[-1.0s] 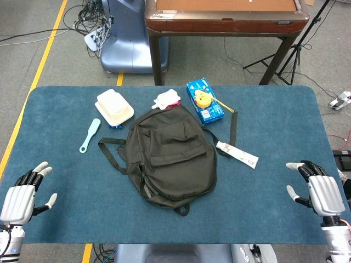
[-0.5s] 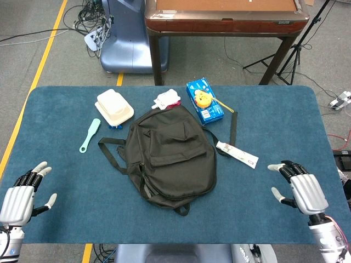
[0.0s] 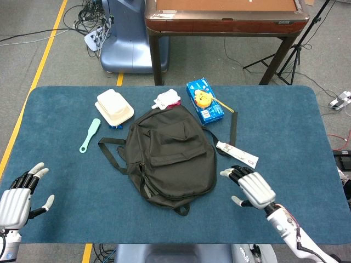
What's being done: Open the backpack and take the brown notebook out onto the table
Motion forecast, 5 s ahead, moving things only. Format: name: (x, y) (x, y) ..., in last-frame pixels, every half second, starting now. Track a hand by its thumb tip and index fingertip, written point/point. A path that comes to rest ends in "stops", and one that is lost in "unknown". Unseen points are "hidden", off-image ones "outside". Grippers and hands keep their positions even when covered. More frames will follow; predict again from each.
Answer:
left robot hand: (53, 196)/(48, 169) (52, 197)/(47, 170) (51, 197)/(46, 171) (50, 197)/(44, 172) (51, 196)/(46, 171) (55, 193)/(51, 167) (73, 184)/(74, 164) (116, 193)/(119, 182) (140, 190)/(146, 180) (150, 187)/(160, 175) (157, 183)/(172, 171)
right robot hand: (233, 197)/(220, 173) (201, 201)/(184, 172) (188, 199)/(170, 171) (186, 193)/(171, 166) (188, 191)/(175, 166) (184, 182)/(176, 167) (180, 167)/(174, 156) (170, 149)/(165, 139) (167, 135)/(166, 125) (166, 131)/(166, 121) (165, 130)/(165, 120)

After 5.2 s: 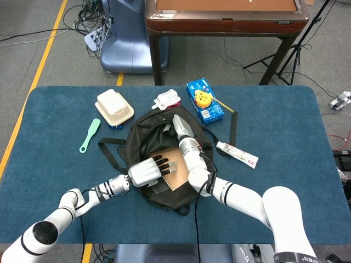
brown spiral notebook: (174, 166) (174, 166) (175, 166) (176, 167) (180, 173) (148, 160) (121, 147) (121, 143) (139, 153) (141, 163) (142, 180)
left robot hand: (159, 182)/(175, 170) (162, 179)/(179, 167) (166, 178)/(182, 166) (174, 183)/(181, 172) (176, 185)/(178, 171) (145, 168)/(143, 158) (118, 149)/(113, 143) (122, 141)/(117, 136) (140, 160)/(141, 148) (124, 167)/(130, 142) (98, 166)/(99, 135)
right robot hand: (165, 130)/(165, 121) (166, 131)/(167, 122) (168, 129)/(169, 120) (171, 127)/(171, 117) (172, 128)/(173, 118) (171, 139)/(170, 128) (171, 172)/(161, 150) (186, 193)/(172, 159) (217, 181)/(213, 139) (245, 172)/(249, 130) (261, 172)/(267, 131)

